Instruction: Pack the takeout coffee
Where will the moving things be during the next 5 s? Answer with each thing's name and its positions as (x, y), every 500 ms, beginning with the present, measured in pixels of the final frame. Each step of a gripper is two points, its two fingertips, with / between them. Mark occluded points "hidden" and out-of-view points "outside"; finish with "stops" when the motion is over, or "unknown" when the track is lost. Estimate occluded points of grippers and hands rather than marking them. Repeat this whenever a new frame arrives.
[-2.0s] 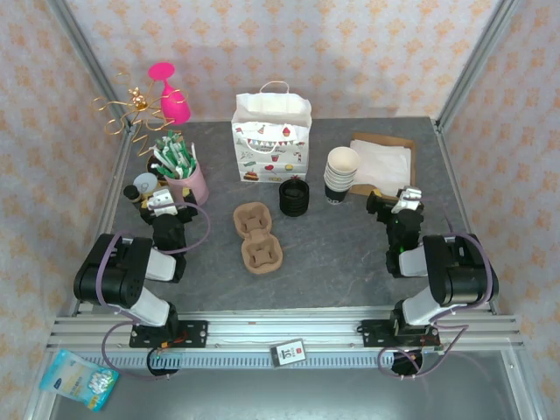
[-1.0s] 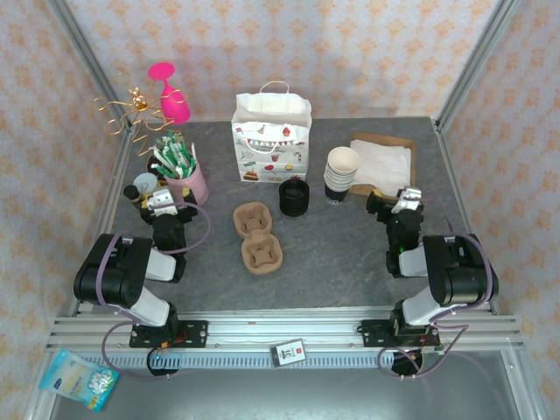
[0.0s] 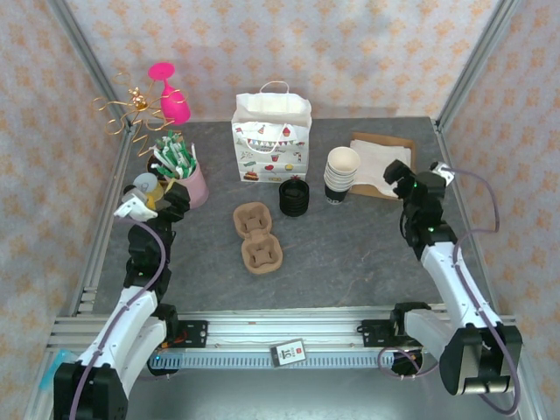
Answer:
black paper cup: (341, 169) (341, 169) (341, 169) (344, 159) (346, 150) (346, 164) (343, 212) (330, 250) stops
robot's left gripper: (150, 194)/(174, 180) (211, 194)/(235, 188) (237, 195)/(262, 191) (237, 194)/(262, 191) (237, 193)/(263, 190) (238, 188)/(264, 184) (234, 196)/(260, 193) (238, 200)/(265, 198) (240, 196)/(268, 195) (252, 185)/(277, 184) (273, 185)/(291, 186)
robot's right gripper: (399, 165)/(422, 186) (362, 148)/(389, 162) (352, 157)/(366, 163) (354, 161)/(359, 163) (360, 157)/(360, 157) (377, 135)/(377, 135) (367, 201)/(367, 201) (347, 241)/(347, 241) (342, 239)/(348, 240) (337, 214)/(356, 219) (338, 205)/(361, 213)

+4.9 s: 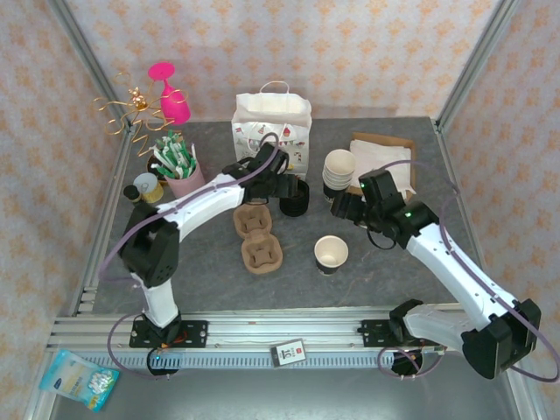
black cup lid: (294, 191) (294, 191) (294, 191) (296, 191) (298, 192) (311, 198) (313, 198) (308, 195) (303, 192) (309, 179) (318, 140)
stack of black lids: (294, 199) (294, 199) (294, 199) (295, 199) (297, 199) (302, 206) stops
robot's left gripper: (271, 184)/(290, 185) (274, 186)/(289, 188) (275, 187)/(287, 188) (279, 187)/(286, 188) (282, 188)/(286, 189) (291, 199)/(294, 199) (301, 199)/(303, 199) (288, 192)/(291, 192) (286, 193)/(289, 193) (296, 184)/(298, 183) (315, 149)/(315, 147)
robot's right gripper: (338, 206)/(360, 214) (338, 205)/(362, 214) (338, 207)/(362, 215) (338, 207)/(362, 215) (338, 207)/(363, 215) (342, 205)/(368, 214) (353, 203)/(378, 215) (352, 203)/(377, 215) (351, 203)/(376, 215) (336, 186)/(357, 196) (340, 147)/(348, 158)

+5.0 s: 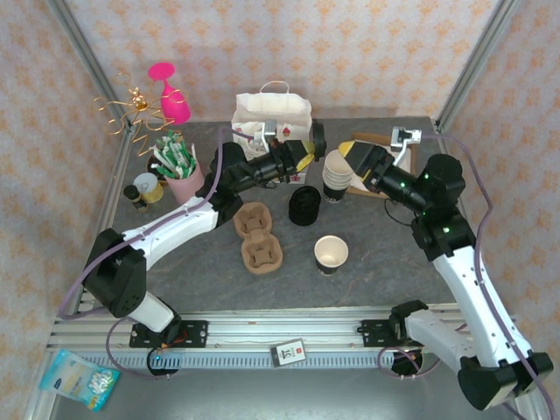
black cup lid: (318, 140) (318, 137) (320, 138) (320, 138) (320, 138) (319, 138) (319, 139) (320, 139) (325, 147) (333, 213) (336, 248)
robot's left gripper: (315, 149)/(315, 147) (316, 146)/(315, 144) (317, 146)/(317, 144) (317, 147)/(317, 145) (317, 146)/(317, 144) (318, 147)/(318, 145) (318, 148)/(318, 146) (318, 149)/(318, 144) (290, 151)/(294, 145) (259, 183)/(266, 180) (247, 203)/(256, 201)
robot's right gripper: (341, 147)/(348, 158) (331, 132)/(334, 147) (320, 126)/(324, 142) (320, 127)/(323, 142) (321, 126)/(324, 141) (320, 126)/(323, 141) (319, 129)/(322, 142) (319, 129)/(323, 142) (323, 137)/(335, 149) (324, 202)/(346, 208) (327, 243)/(352, 245)

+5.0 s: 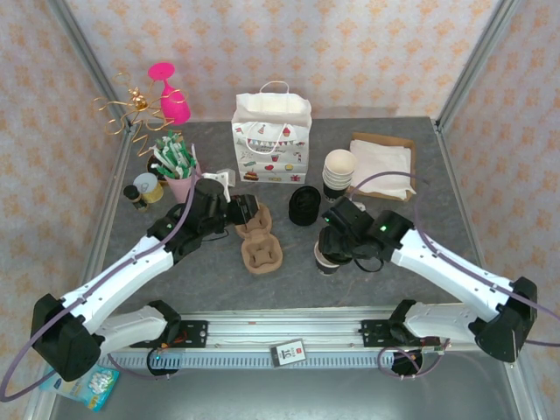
robot's left gripper: (247, 203)/(256, 201) (243, 202)/(252, 201) (242, 203)/(251, 201) (243, 204)/(252, 202) (243, 204)/(252, 202) (242, 204)/(252, 202) (242, 204)/(252, 202) (243, 204)/(252, 203) (249, 208)/(258, 206) (259, 208)/(268, 207) (258, 207)/(268, 206)
robot's right gripper: (327, 243)/(351, 245) (322, 246)/(346, 246) (319, 246)/(344, 246) (323, 248)/(348, 248) (318, 247)/(343, 247) (317, 248)/(342, 247) (318, 248)/(343, 248) (314, 248)/(344, 247) (309, 244)/(343, 245) stops

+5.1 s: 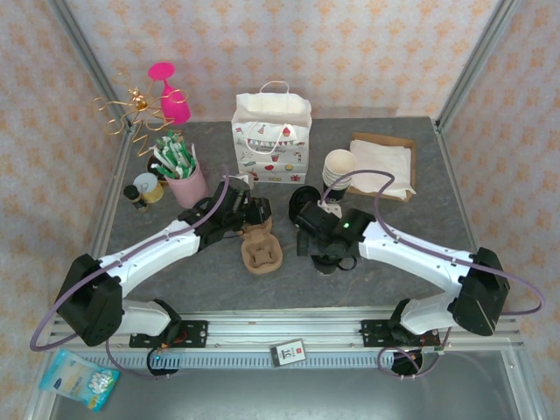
stack of black lids: (304, 207) (304, 207) (304, 207) (304, 207) (304, 207) (307, 208) (318, 214) (334, 218) (339, 219) stops
robot's left gripper: (258, 207)/(268, 206) (257, 207)/(267, 206) (257, 208)/(267, 206) (257, 207)/(267, 205) (276, 196)/(288, 195) (287, 202)/(298, 202) (303, 208)/(312, 208) (324, 210)/(333, 210) (306, 200)/(317, 200) (245, 202)/(258, 200) (201, 222)/(215, 217)
robot's right gripper: (307, 245)/(340, 245) (310, 245)/(340, 245) (314, 246)/(346, 247) (314, 240)/(349, 242) (331, 213)/(364, 222) (330, 212)/(363, 220) (331, 214)/(365, 222) (334, 212)/(367, 221) (332, 211)/(366, 217) (285, 215)/(314, 209) (253, 243)/(266, 216)

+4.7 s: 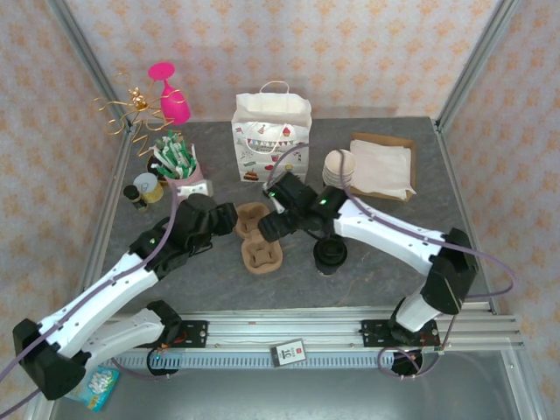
brown cardboard cup carrier: (257, 238) (257, 238) (257, 238) (257, 238) (256, 239) (255, 240) (252, 246) stops
robot's left gripper: (218, 211)/(232, 208) (195, 226)/(208, 220) (190, 231)/(203, 225) stops
robot's right gripper: (267, 228)/(290, 213) (252, 244)/(258, 216) (257, 244)/(256, 221) (258, 247)/(256, 229) (256, 241)/(255, 230) (253, 242)/(253, 231) (250, 251)/(252, 239) (248, 247)/(251, 234) (249, 255)/(252, 237) (249, 254)/(250, 241) (250, 253)/(251, 241)

